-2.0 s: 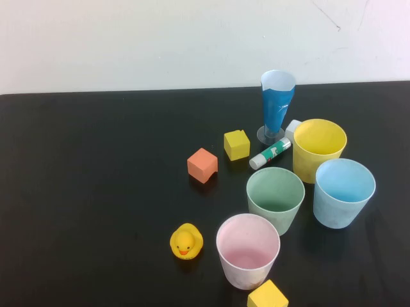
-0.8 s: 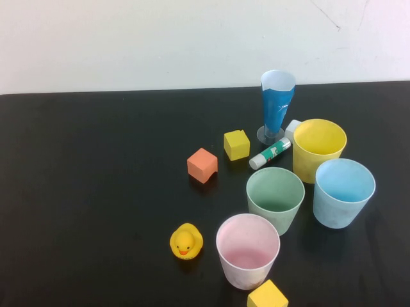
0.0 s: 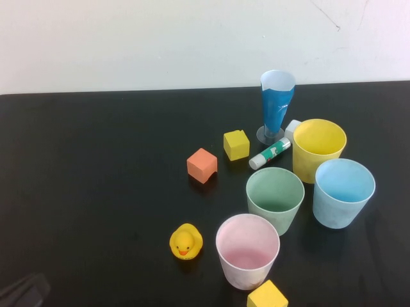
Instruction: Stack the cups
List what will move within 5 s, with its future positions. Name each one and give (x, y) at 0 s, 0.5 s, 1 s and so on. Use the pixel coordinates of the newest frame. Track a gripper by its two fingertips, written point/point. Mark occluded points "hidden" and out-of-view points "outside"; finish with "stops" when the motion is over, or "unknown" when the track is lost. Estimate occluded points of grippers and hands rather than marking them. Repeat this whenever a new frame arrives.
pink cup: (248, 251) (248, 251) (248, 251) (240, 250) (223, 212) (241, 160) (262, 166) (269, 191) (270, 196) stops
robot's left gripper: (54, 276)/(54, 276) (80, 231)/(80, 231) (168, 212)/(192, 234) (220, 225)/(244, 246) (216, 224)/(218, 225) (253, 153)/(255, 154) (271, 156)/(273, 157) (265, 160)/(279, 170) (243, 149)/(243, 150) (174, 245)/(174, 245) (149, 285)/(149, 285)
robot's right gripper: outside outside outside outside outside outside outside outside outside outside (406, 132)/(406, 132)

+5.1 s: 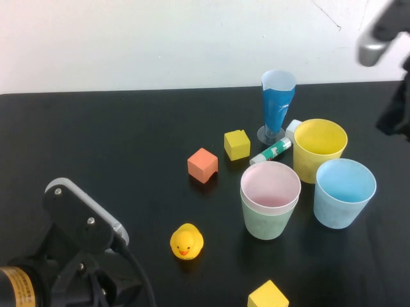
yellow cup: (318, 151) (321, 145) (324, 136) (370, 52) (372, 146) (364, 128) (357, 110) (340, 106) (284, 158) (271, 179) (271, 179)
light blue cup: (343, 193) (343, 193) (343, 193) (343, 193) (343, 193) (342, 162) (341, 131) (330, 117) (279, 169) (270, 188) (270, 188)
robot's left gripper: (148, 287)/(148, 287) (145, 292)/(146, 292) (145, 285)/(145, 285) (145, 277)/(145, 277) (143, 269)/(143, 269) (136, 291)/(136, 291) (134, 296)/(134, 296) (138, 283)/(139, 283) (138, 281)/(138, 281) (122, 300)/(122, 300) (14, 302)/(14, 302)
robot's right gripper: (385, 131)/(386, 128) (328, 136)/(347, 117) (323, 140)/(325, 138) (365, 57)/(368, 54) (366, 150)/(368, 147) (343, 178)/(355, 164) (342, 165)/(345, 163) (316, 112)/(318, 108) (278, 159)/(280, 155) (294, 117)/(300, 106) (391, 138)/(392, 136)

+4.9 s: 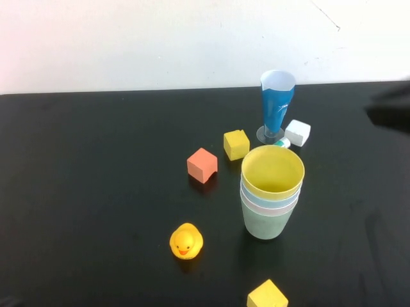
robot's left gripper: (33, 305)/(33, 305) (5, 302)/(5, 302) (5, 302)/(5, 302) (4, 302)/(5, 302) (4, 302)/(5, 302) (4, 302)/(5, 302) (4, 302)/(5, 302) (23, 304)/(23, 304) outside outside outside
robot's right gripper: (369, 117)/(373, 112) outside outside outside outside outside stops

